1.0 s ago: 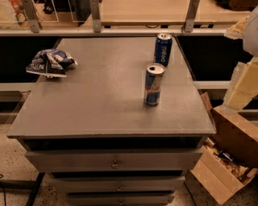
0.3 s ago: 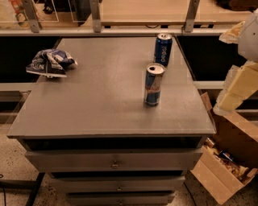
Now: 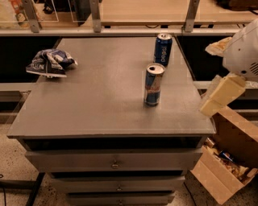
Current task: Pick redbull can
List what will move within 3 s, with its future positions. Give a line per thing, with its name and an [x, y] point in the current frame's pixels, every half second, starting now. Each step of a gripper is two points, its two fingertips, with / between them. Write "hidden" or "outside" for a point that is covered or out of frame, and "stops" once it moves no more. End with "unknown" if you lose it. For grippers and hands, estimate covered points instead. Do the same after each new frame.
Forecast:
red bull can: [154, 85] [154, 85] [154, 85] [147, 85] [141, 85] [142, 78] [147, 63]
robot gripper: [202, 113]/[206, 49] [169, 117]/[185, 60] [145, 117]/[165, 67] [135, 108]/[152, 73] [125, 99]/[139, 79] [129, 88]/[137, 76] [132, 72]/[141, 62]

